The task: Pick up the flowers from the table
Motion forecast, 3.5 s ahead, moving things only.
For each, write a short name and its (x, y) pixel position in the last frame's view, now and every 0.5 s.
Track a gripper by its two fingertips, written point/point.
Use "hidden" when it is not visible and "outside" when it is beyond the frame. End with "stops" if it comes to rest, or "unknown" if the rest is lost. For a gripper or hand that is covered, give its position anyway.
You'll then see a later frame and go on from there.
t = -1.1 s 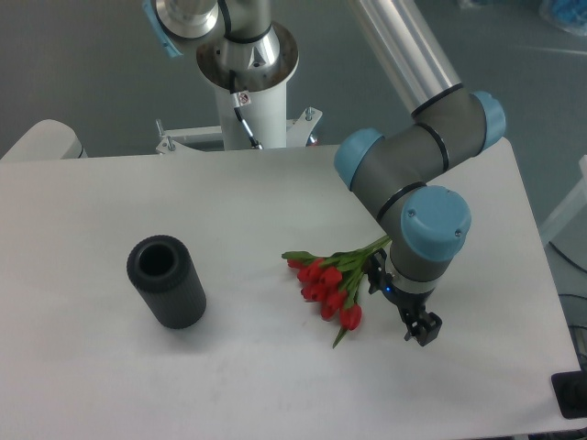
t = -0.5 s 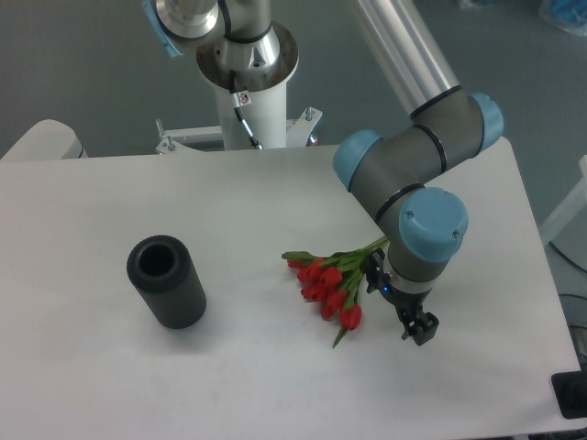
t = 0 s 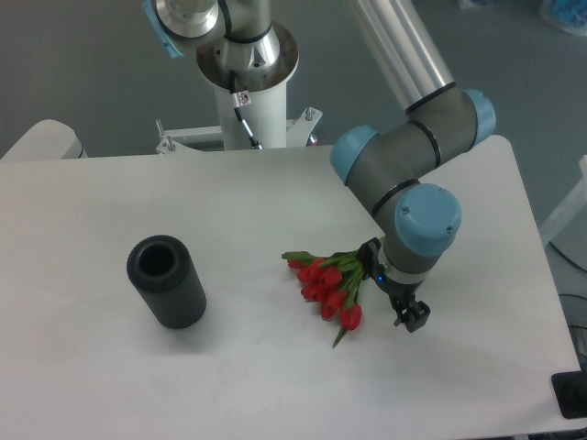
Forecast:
bouquet of red tulips: (347, 271) (347, 271) (347, 271) (347, 271) (348, 273) (351, 277) (361, 291) (359, 317)
gripper: (398, 320)/(369, 278) (422, 288)/(392, 248) (412, 276)/(384, 238) (403, 264)/(375, 228) (386, 257)/(371, 240) (382, 253)/(382, 253) (395, 269)/(395, 269) (397, 292)/(397, 292)

